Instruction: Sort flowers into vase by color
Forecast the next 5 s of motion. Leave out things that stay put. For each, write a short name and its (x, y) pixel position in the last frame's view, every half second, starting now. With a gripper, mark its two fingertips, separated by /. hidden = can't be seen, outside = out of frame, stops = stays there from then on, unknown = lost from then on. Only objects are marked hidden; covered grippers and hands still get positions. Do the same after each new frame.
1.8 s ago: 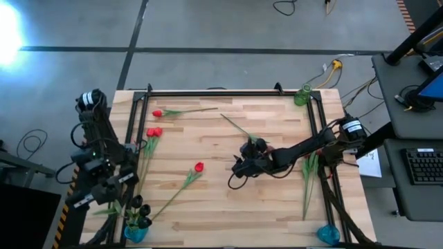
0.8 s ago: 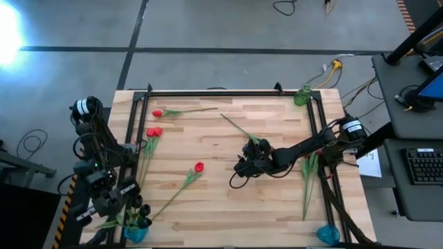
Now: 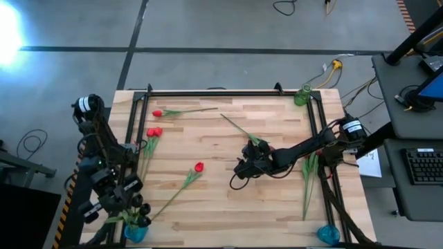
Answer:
black tulip: (120, 219) (119, 223) (118, 229) (118, 228) (119, 232) (121, 237) (122, 240) stops
robot's left gripper: (122, 210)/(122, 210) (118, 218)/(118, 218) (119, 227)/(119, 227) (122, 227)/(119, 229) (129, 225)/(120, 232) (133, 217)/(125, 224) (153, 195)/(148, 202) (161, 175)/(158, 182) (169, 162)/(168, 167) (178, 158)/(177, 163) (180, 155)/(180, 159)
robot's right gripper: (237, 158)/(243, 152) (237, 158)/(243, 152) (237, 158)/(243, 152) (236, 158)/(243, 152) (236, 158)/(242, 151) (232, 158)/(238, 151) (231, 158)/(237, 151) (231, 158)/(236, 151) (228, 159)/(232, 151) (225, 160)/(230, 152) (240, 157)/(246, 150)

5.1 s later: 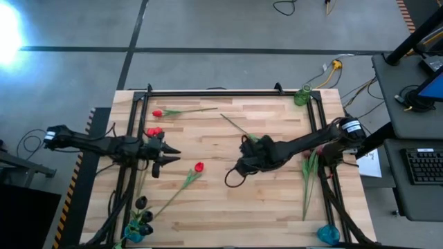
purple tulip: (249, 135) (249, 135) (249, 135) (249, 135) (249, 135) (249, 135) (249, 135) (249, 135) (251, 133) (264, 125) (266, 121)
robot's left gripper: (181, 154)/(180, 158) (182, 156)/(181, 160) (182, 156)/(181, 161) (181, 162)/(180, 166) (181, 163)/(180, 168) (182, 161)/(181, 165) stops
robot's right gripper: (244, 155)/(251, 149) (240, 143)/(249, 143) (242, 139)/(251, 143) (218, 131)/(225, 136) (216, 108)/(222, 111) (228, 103)/(227, 112) (244, 121)/(244, 129) (254, 131)/(255, 139) (249, 135)/(250, 143) (261, 125)/(266, 131) (255, 133)/(261, 138)

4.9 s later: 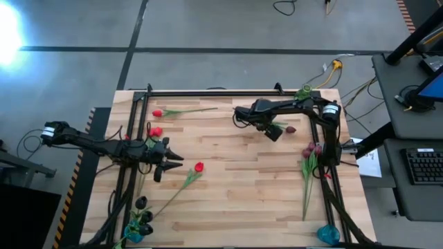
purple tulip: (266, 121) (266, 121) (266, 121) (266, 121) (265, 121) (264, 122) (266, 122) (266, 107) (278, 86) (309, 69) (302, 55)
robot's left gripper: (183, 160)/(183, 164) (183, 160)/(183, 165) (184, 156)/(183, 161) (185, 145)/(185, 149) (183, 138)/(184, 142) (175, 121)/(178, 124) (174, 124)/(176, 127) (169, 118)/(172, 122) (169, 120)/(171, 124) (170, 105)/(173, 109) (172, 101)/(176, 104)
robot's right gripper: (258, 128)/(265, 133) (253, 127)/(257, 134) (263, 125)/(269, 131) (265, 122)/(269, 128) (269, 118)/(272, 125) (267, 120)/(269, 127) (270, 122)/(270, 122) (267, 108)/(267, 109) (282, 78)/(282, 78) (312, 69)/(312, 69) (303, 51)/(303, 51)

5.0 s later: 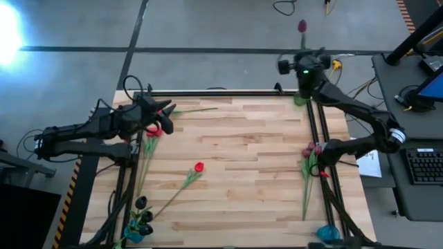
purple tulip: (302, 55) (301, 59) (300, 63) (299, 67) (300, 72) (300, 76) (300, 80) (301, 79) stops
robot's left gripper: (172, 101)/(176, 104) (174, 103)/(177, 105) (177, 106)/(180, 108) (183, 108)/(186, 110) (180, 100)/(183, 102) (175, 101)/(178, 104) (175, 101)/(178, 104) (174, 105)/(177, 107) (167, 98)/(170, 102) (176, 109)/(178, 114) (180, 117)/(181, 121)
robot's right gripper: (303, 51)/(303, 51) (307, 49)/(307, 49) (301, 56)/(301, 56) (300, 64)/(300, 64) (298, 70)/(301, 69) (297, 75)/(303, 72) (297, 87)/(302, 83) (302, 100)/(306, 95) (296, 129)/(302, 127) (298, 155)/(306, 152) (300, 157)/(306, 156)

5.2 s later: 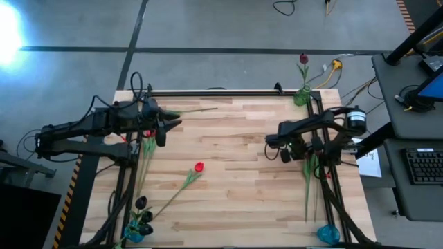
purple tulip: (307, 182) (308, 183) (300, 174) (314, 141) (328, 108) (337, 81) (328, 78) (319, 76) (314, 75) (312, 76) (309, 78)
robot's left gripper: (180, 117)/(182, 121) (180, 116)/(182, 121) (178, 116)/(179, 120) (177, 113)/(178, 118) (176, 112)/(177, 116) (183, 104)/(185, 108) (184, 105)/(186, 110) (184, 105)/(186, 109) (185, 107)/(187, 111) stops
robot's right gripper: (302, 159)/(307, 157) (303, 163)/(308, 161) (291, 159)/(291, 159) (270, 109)/(270, 109) (308, 80)/(308, 80) (339, 63)/(339, 63) (334, 55)/(334, 55) (327, 65)/(327, 65) (320, 72)/(320, 72) (314, 71)/(321, 73) (311, 72)/(322, 73)

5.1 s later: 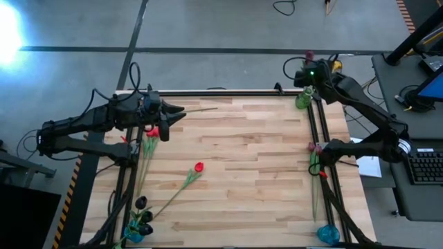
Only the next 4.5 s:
purple tulip: (314, 178) (314, 178) (314, 178) (315, 179) (315, 180) (312, 182) (307, 186) (305, 187) (305, 187) (297, 178)
robot's left gripper: (184, 109)/(186, 113) (180, 110)/(181, 114) (182, 116)/(182, 121) (184, 126)/(184, 131) (184, 125)/(184, 130) (184, 123)/(184, 127) stops
robot's right gripper: (310, 76)/(320, 77) (312, 103)/(321, 102) (293, 138)/(300, 138) (300, 154)/(305, 150) (310, 156)/(318, 148) (304, 158)/(312, 150) (292, 149)/(300, 144) (293, 170)/(299, 164) (289, 166)/(292, 163) (284, 162)/(284, 162)

